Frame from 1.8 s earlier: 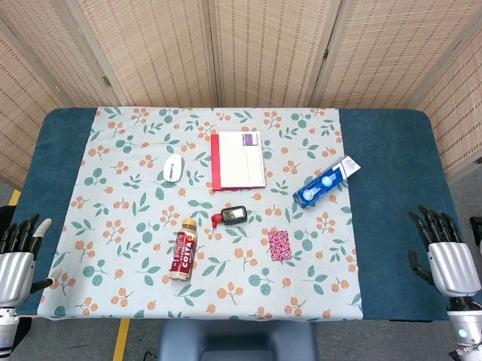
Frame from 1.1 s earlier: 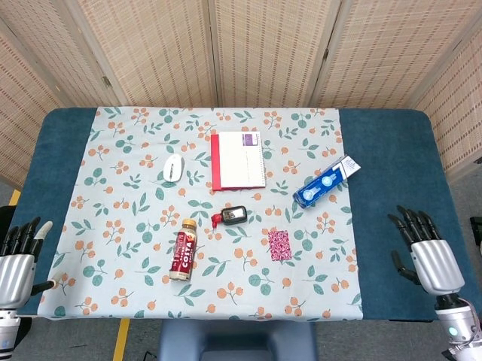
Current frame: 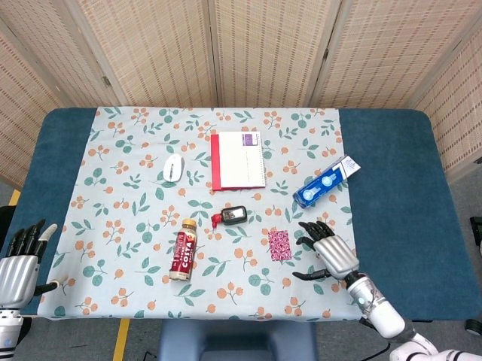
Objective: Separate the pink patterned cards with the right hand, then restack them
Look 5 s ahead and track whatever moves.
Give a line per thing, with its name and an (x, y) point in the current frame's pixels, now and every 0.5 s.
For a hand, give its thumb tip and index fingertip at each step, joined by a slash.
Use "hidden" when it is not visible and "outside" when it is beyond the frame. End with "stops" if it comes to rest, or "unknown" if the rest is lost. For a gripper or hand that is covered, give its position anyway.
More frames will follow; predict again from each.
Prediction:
pink patterned card: (279, 245) (279, 245) (282, 245) (296, 242) (309, 240) (310, 238) (317, 233) stops
pink patterned card: hidden hidden hidden (286, 244) (291, 243) (291, 243) (291, 243) (292, 243) (300, 242) stops
right robot hand: (292, 273)/(297, 243) (279, 272)/(284, 243) (274, 272)/(279, 243) (288, 269)/(295, 241) (301, 267)/(308, 240) (298, 270)/(305, 243) (298, 263)/(305, 236) (286, 266)/(292, 239) (291, 265)/(297, 240) (297, 259)/(304, 232) (301, 255)/(309, 230)

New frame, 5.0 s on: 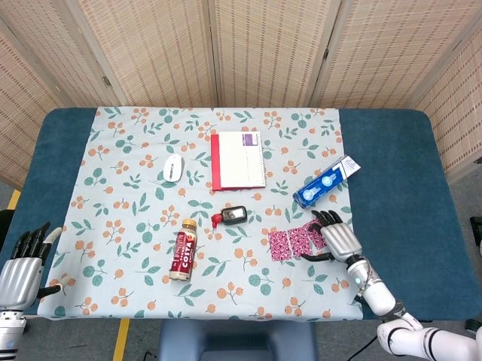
pink patterned card: (279, 245) (279, 245) (279, 245) (279, 245) (279, 245) (279, 245) (279, 245) (279, 245) (277, 247) (296, 240) (320, 233)
right robot hand: (301, 255)/(309, 230) (306, 253)/(314, 229) (301, 253)/(310, 229) (293, 262)/(297, 233) (286, 263)/(284, 229) (281, 263)/(276, 229) (282, 263)/(278, 229) (281, 262)/(279, 229) (279, 262)/(277, 231) (297, 255)/(296, 224) (319, 247)/(320, 218)

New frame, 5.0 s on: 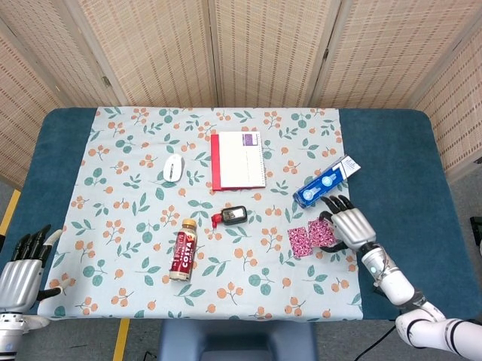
pink patterned card: (300, 242) (300, 242) (300, 242) (300, 242) (300, 242) (300, 242) (300, 242) (300, 243) (307, 240) (316, 236) (322, 233)
right robot hand: (319, 247)/(320, 218) (322, 247)/(321, 219) (323, 247)/(319, 217) (325, 247)/(320, 217) (318, 254)/(311, 219) (307, 260)/(299, 225) (302, 259)/(295, 225) (302, 259)/(296, 227) (309, 255)/(304, 224) (317, 250)/(313, 220) (322, 248)/(318, 218)

